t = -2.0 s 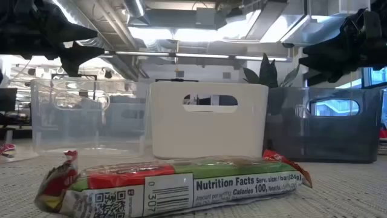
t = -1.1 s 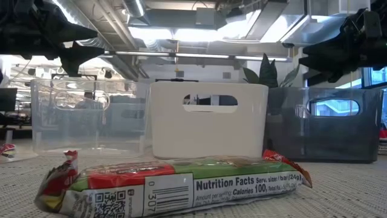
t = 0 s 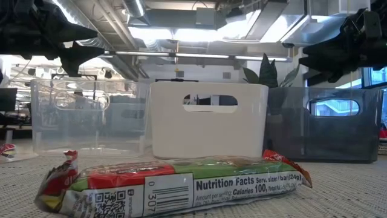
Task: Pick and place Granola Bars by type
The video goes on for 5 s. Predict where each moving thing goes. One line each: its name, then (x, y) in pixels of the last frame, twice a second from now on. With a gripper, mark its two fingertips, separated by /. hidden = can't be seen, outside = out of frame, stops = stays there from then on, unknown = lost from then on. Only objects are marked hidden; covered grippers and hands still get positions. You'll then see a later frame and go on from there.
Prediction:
robot's left gripper: (104, 50)/(97, 35) (104, 50)/(97, 35) (104, 50)/(97, 35) (106, 55)/(104, 42) (105, 57)/(105, 44) (105, 57)/(105, 44) (105, 58)/(105, 46) (105, 60)/(105, 48) stops
robot's right gripper: (302, 49)/(298, 59) (302, 49)/(298, 59) (300, 42)/(298, 54) (303, 15)/(301, 29) (327, 46)/(327, 55) (352, 102)/(348, 105) (371, 136)/(365, 136) (376, 152)/(371, 151) (378, 152)/(374, 151) (377, 137)/(373, 136) (343, 74)/(346, 78)

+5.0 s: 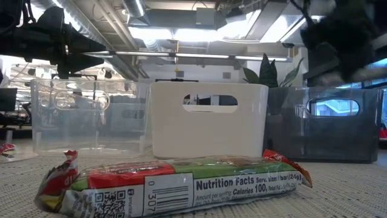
silver-green granola bar: (347, 77) (306, 77) (303, 112) (305, 123) (306, 139) (307, 145) stops
robot's left gripper: (104, 61)/(106, 50) (105, 61)/(106, 49) (105, 61)/(106, 49) (105, 61)/(106, 49) (105, 60)/(106, 49) (105, 50)/(104, 37) (106, 48)/(104, 38) (52, 70)/(57, 65) outside/(20, 76) outside outside
robot's right gripper: (343, 74)/(346, 78) (290, 69)/(297, 75) (295, 120)/(303, 122) (296, 123)/(304, 126) (294, 122)/(303, 126) (289, 107)/(303, 115) (293, 46)/(300, 57) (297, 39)/(299, 49) (299, 39)/(298, 49) stops

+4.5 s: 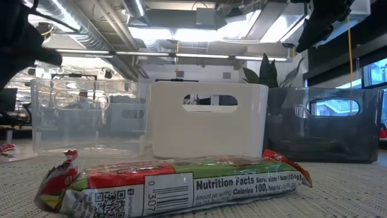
red and blue granola bar: hidden hidden hidden hidden hidden (35, 96) (111, 41) (123, 75) (117, 99) (115, 126) (115, 137)
robot's left gripper: outside outside outside outside outside (40, 100)/(51, 98) (122, 32)/(128, 25) (133, 86)/(141, 81) (124, 111)/(133, 108) (119, 112)/(134, 107) (136, 59)/(143, 49)
robot's right gripper: (300, 40)/(298, 48) (301, 38)/(298, 48) (300, 37)/(297, 47) (297, 35)/(293, 45) (297, 35)/(293, 45) (297, 35)/(293, 45) (293, 34)/(290, 43) stops

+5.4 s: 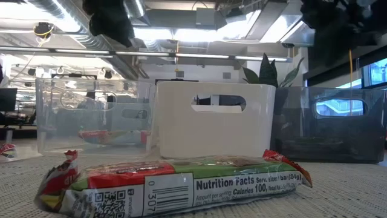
robot's left gripper: (131, 47)/(134, 39) (133, 49)/(131, 38) (135, 58)/(134, 49) stops
robot's right gripper: (316, 54)/(329, 63) outside outside outside outside outside outside outside outside outside outside

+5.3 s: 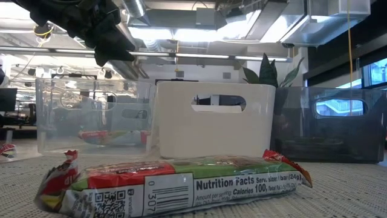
blue and orange granola bar: hidden (275, 2) (241, 33) (219, 91) (214, 109) hidden hidden hidden hidden hidden hidden
robot's left gripper: (135, 58)/(135, 49) (135, 58)/(135, 49) (134, 59)/(136, 49) (134, 59)/(136, 48) (134, 59)/(136, 48) (134, 59)/(135, 48) (89, 96)/(91, 89) (77, 110)/(77, 104) (96, 114)/(97, 108) (86, 91)/(91, 81) (60, 43)/(63, 24)
robot's right gripper: outside outside/(311, 9) (224, 18)/(229, 31) (203, 88)/(208, 95) (194, 106)/(199, 112) (202, 107)/(209, 116) (226, 59)/(234, 69) (276, 29)/(284, 41) (284, 28)/(293, 39) (299, 15)/(299, 22) (332, 29)/(328, 42)

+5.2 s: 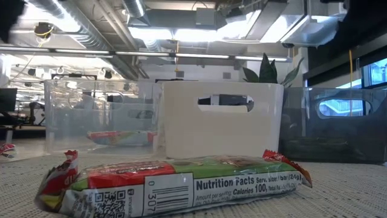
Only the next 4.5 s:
red and green granola bar: (4, 151) (4, 151) (4, 151) (4, 151) (4, 151) (4, 151) (5, 151) (8, 151) (33, 93) (63, 20)
robot's left gripper: (4, 42)/(7, 25) outside outside outside outside outside outside outside outside (74, 8)/outside
robot's right gripper: (332, 43)/(328, 54) (333, 53)/(328, 62) (341, 54)/(334, 63) (340, 54)/(334, 63) (340, 53)/(334, 63) (340, 53)/(333, 63) (339, 53)/(333, 63) (340, 53)/(333, 63) (340, 53)/(333, 62) (333, 53)/(327, 61)

